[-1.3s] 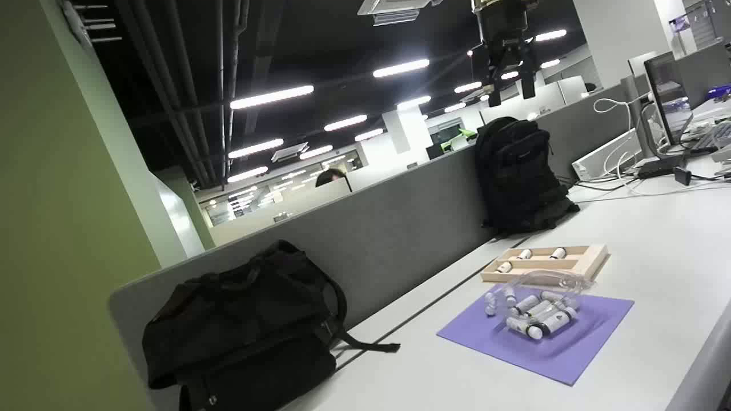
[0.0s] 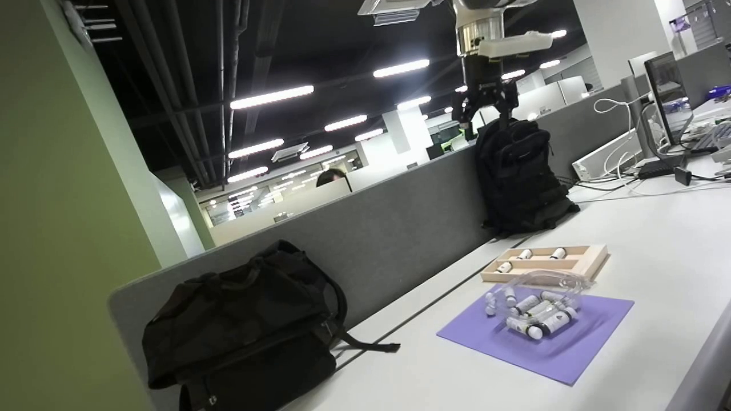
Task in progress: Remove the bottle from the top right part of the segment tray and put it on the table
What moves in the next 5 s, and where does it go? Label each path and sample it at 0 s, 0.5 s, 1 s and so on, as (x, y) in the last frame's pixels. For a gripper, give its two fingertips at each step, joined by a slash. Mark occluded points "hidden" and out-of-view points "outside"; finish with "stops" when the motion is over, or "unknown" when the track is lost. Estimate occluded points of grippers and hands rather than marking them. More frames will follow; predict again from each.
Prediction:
gripper: (502, 130)/(470, 139) (487, 170)/(454, 178) (484, 173)/(451, 181) (508, 186)/(476, 192) (550, 178)/(517, 183) (551, 181)/(517, 185) (572, 213)/(540, 214) (586, 240)/(553, 238) (575, 251)/(544, 246) (571, 260)/(551, 257) (566, 253)/(554, 252)

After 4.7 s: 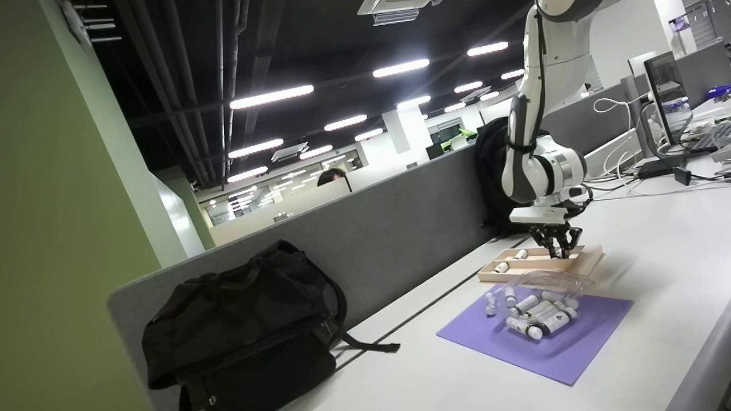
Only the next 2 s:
small bottle with white label: (559, 252) (562, 241) (601, 215) (641, 228) (655, 245)
gripper: (568, 259)/(553, 257) (568, 247)/(555, 247) (614, 215)/(598, 220) (655, 225)/(638, 229) (668, 243)/(650, 246)

